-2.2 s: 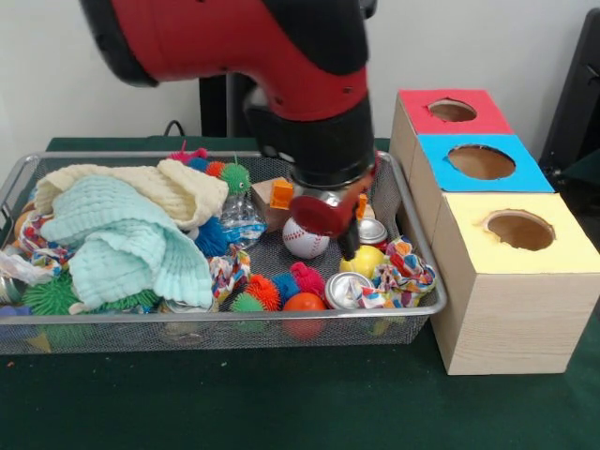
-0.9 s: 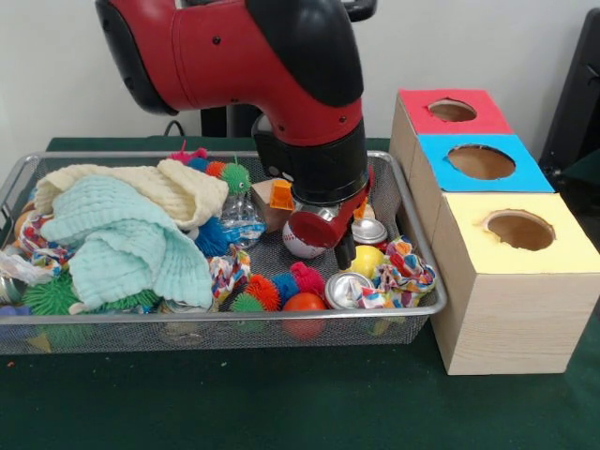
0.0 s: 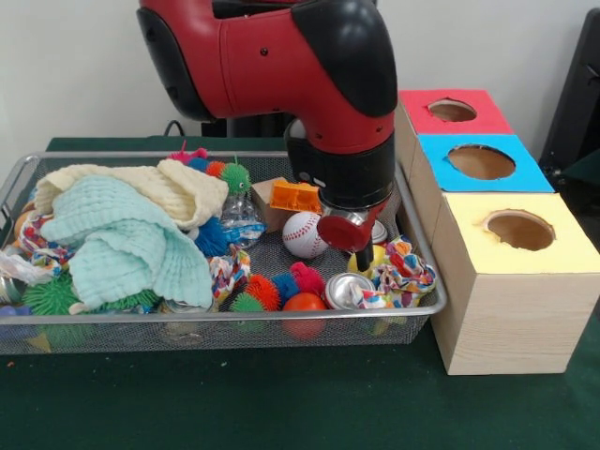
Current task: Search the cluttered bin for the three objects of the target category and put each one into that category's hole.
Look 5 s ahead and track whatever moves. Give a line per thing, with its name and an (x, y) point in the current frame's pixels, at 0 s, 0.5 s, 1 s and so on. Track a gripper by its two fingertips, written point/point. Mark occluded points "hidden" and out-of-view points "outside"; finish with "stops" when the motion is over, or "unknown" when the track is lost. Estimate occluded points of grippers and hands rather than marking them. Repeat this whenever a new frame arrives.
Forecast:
multicolored patterned fabric scrunchie: (398, 276) (398, 276) (398, 276) (398, 276) (399, 277) (401, 277) (407, 278) (406, 284) (405, 288) (392, 284) (330, 258)
gripper: (368, 267)/(368, 267) (370, 266)/(370, 266) (367, 265)/(366, 267) (376, 257)/(366, 281) (378, 261)/(368, 285) (390, 262)/(380, 286) (408, 266)/(397, 291) (414, 283)/(402, 308) (409, 306)/(409, 306) (408, 304)/(408, 304) (346, 262)/(346, 262)

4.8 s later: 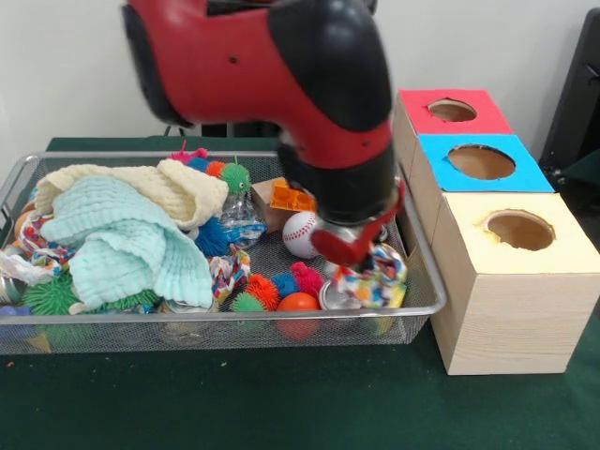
multicolored patterned fabric scrunchie: (372, 276) (283, 243) (228, 236) (236, 240) (237, 245) (247, 248) (257, 249) (260, 249) (271, 249) (278, 249) (283, 246)
gripper: (384, 284)/(384, 284) (285, 242)/(285, 242) (239, 237)/(239, 237) (250, 239)/(250, 239) (254, 248)/(254, 248) (262, 251)/(262, 251) (269, 252)/(269, 252) (270, 252)/(270, 252) (283, 253)/(283, 253) (290, 253)/(290, 253) (293, 250)/(293, 250)

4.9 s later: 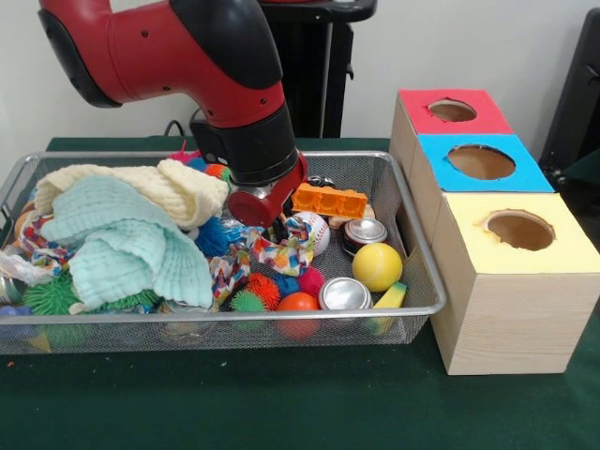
multicolored patterned fabric scrunchie: (282, 247) (285, 246) (289, 243) (285, 247) (283, 247) (274, 248) (275, 248) (323, 246) (325, 246) (328, 253) (325, 251)
gripper: (292, 250)/(292, 250) (295, 251)/(295, 251) (299, 247)/(299, 247) (303, 238)/(292, 257) (302, 237)/(289, 258) (286, 243)/(272, 264) (275, 252)/(261, 273) (332, 249)/(324, 270) (329, 245)/(321, 267) (344, 241)/(338, 263) (368, 238)/(365, 260)

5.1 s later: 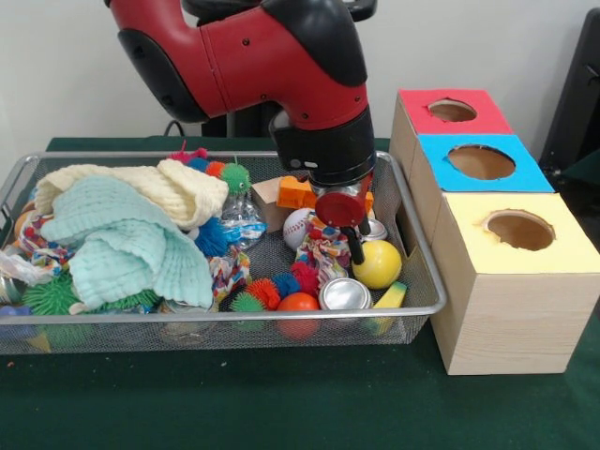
gripper: (368, 238)/(365, 259) (372, 232)/(368, 254) (372, 196)/(365, 219) (354, 163)/(346, 188) (315, 186)/(304, 212) (281, 202)/(270, 227) (275, 223)/(264, 248) (279, 249)/(269, 274) (266, 262)/(259, 289) (266, 270)/(259, 299) (263, 260)/(257, 291)

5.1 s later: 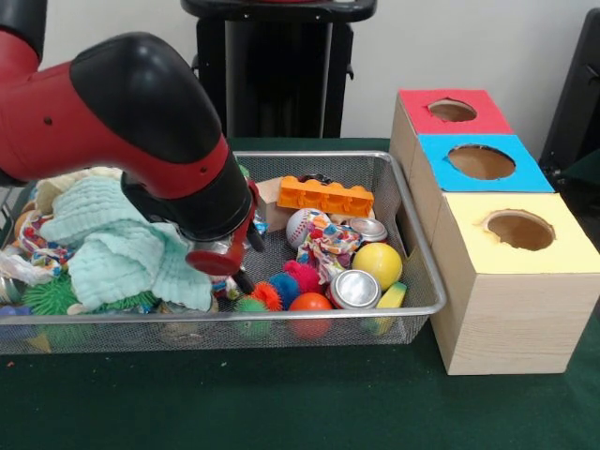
gripper: (263, 260)/(257, 291) (238, 240)/(230, 273) (200, 239)/(188, 273) (187, 251)/(174, 285) (193, 285)/(179, 318) (192, 286)/(178, 317) (193, 286)/(178, 316) (194, 286)/(179, 314) (198, 274)/(185, 301) (203, 250)/(192, 275) (227, 278)/(217, 305)

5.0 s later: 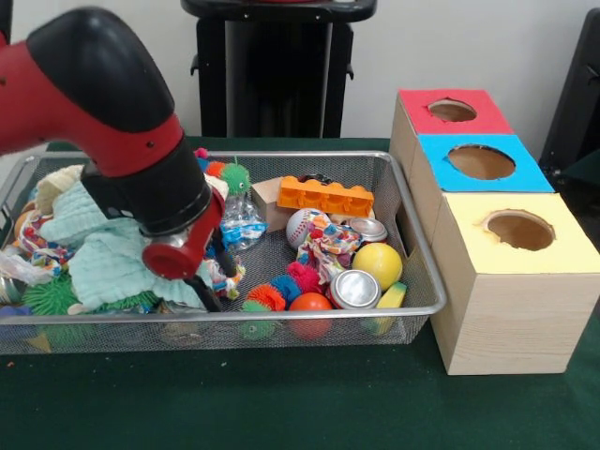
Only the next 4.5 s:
gripper: (234, 284)/(224, 311) (259, 304)/(250, 331) (258, 303)/(250, 331) (255, 300)/(248, 328) (250, 290)/(245, 318) (241, 286)/(235, 314) (239, 284)/(233, 312) (229, 261)/(225, 290) (203, 263)/(202, 294) (181, 280)/(181, 311)

